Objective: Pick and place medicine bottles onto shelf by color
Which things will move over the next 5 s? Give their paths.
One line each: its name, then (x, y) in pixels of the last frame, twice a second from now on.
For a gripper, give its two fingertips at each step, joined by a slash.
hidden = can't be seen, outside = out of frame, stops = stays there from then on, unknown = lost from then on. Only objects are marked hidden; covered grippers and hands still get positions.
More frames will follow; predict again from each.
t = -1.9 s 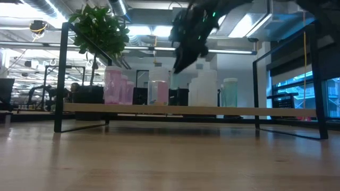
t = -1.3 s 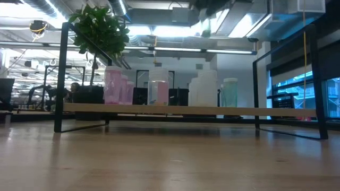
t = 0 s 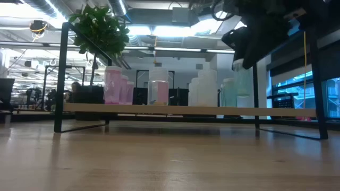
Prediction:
teal medicine bottle with white cap: (242, 78) (240, 85) (241, 89) stops
robot's left gripper: outside outside outside outside outside outside (108, 4)/outside (93, 16)/(93, 16) (75, 10)/(75, 10) outside outside
robot's right gripper: (243, 68)/(235, 70) (241, 73)/(232, 74) (242, 81)/(232, 82) (246, 83)/(233, 84) (247, 82)/(232, 83) (239, 35)/(225, 41) (228, 2)/(225, 6) outside outside outside outside

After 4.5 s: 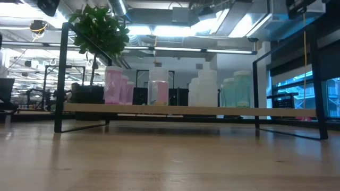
robot's left gripper: outside outside outside outside (61, 8)/(59, 7) stops
robot's right gripper: outside outside outside (293, 29)/(292, 29) (310, 19)/(309, 19) (309, 21)/(308, 22) (310, 24)/(309, 25) stops

